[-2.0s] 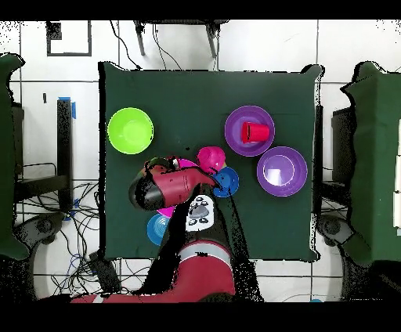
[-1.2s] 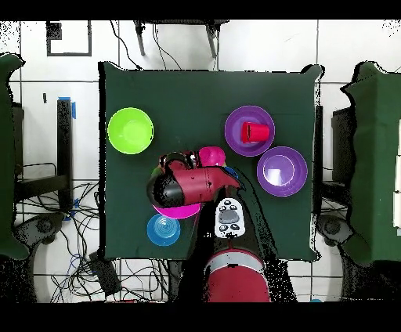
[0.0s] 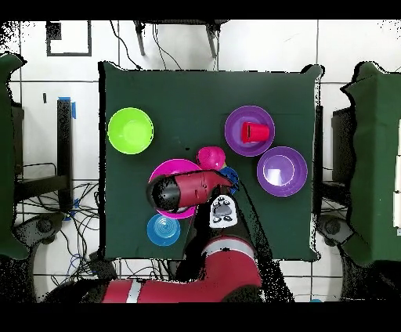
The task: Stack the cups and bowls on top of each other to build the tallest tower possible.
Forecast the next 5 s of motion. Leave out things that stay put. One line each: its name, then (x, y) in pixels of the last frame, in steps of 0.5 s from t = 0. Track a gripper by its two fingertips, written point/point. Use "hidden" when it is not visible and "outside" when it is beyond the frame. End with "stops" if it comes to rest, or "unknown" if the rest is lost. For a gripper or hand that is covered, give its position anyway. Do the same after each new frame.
large magenta bowl: (177, 189) (177, 189) (177, 189) (177, 189) (177, 189) (177, 189) (178, 188) (182, 183) stops
small pink bowl: (211, 160) (211, 160) (211, 160) (211, 160) (211, 160) (211, 160) (212, 160) (216, 157) (220, 155) stops
gripper: (185, 187)/(185, 187) (185, 196)/(185, 196) (185, 199)/(185, 199) (185, 198)/(185, 198) (187, 194)/(187, 194) (188, 192)/(188, 192) (189, 192)/(189, 192) (187, 190)/(195, 188) stops

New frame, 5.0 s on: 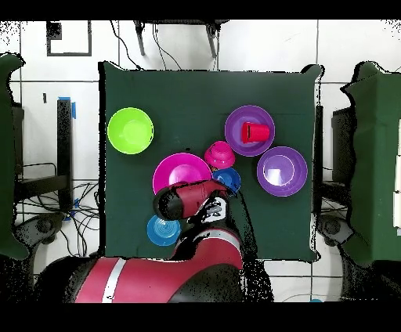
gripper: (186, 189)/(196, 187) (189, 188)/(199, 186) (191, 189)/(202, 187) (194, 183)/(205, 181) (197, 180)/(207, 177) (198, 181)/(208, 177) (198, 177)/(208, 173) (196, 179)/(205, 175) (198, 181)/(207, 176) (200, 177)/(210, 173) (207, 176)/(218, 172)

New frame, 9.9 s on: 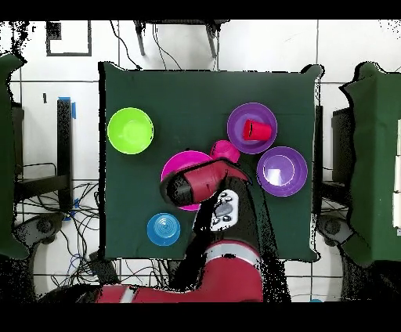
large magenta bowl: (190, 180) (190, 180) (190, 180) (190, 180) (190, 180) (190, 180) (190, 180) (189, 182) (190, 189) (191, 194) (190, 198)
gripper: (204, 173)/(214, 170) (193, 173)/(204, 171) (180, 175)/(191, 173) (170, 174)/(181, 172) (166, 181)/(178, 179) (162, 184)/(174, 183) (151, 166)/(163, 166) (156, 160)/(167, 158) (163, 170)/(173, 165) (172, 169)/(173, 169) (177, 170)/(177, 170)

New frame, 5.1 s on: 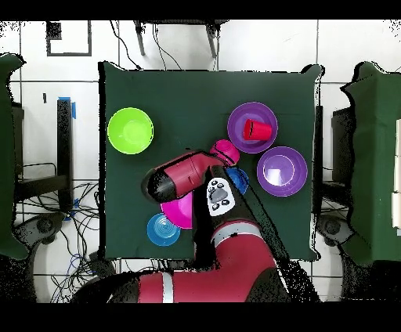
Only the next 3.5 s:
large magenta bowl: (190, 199) (193, 201) (199, 207) (199, 209) (203, 219) (205, 222) stops
gripper: (178, 170)/(178, 170) (180, 172)/(181, 171) (177, 175)/(187, 170) (179, 180)/(190, 176) (187, 196)/(199, 192) (192, 201)/(203, 197) stops

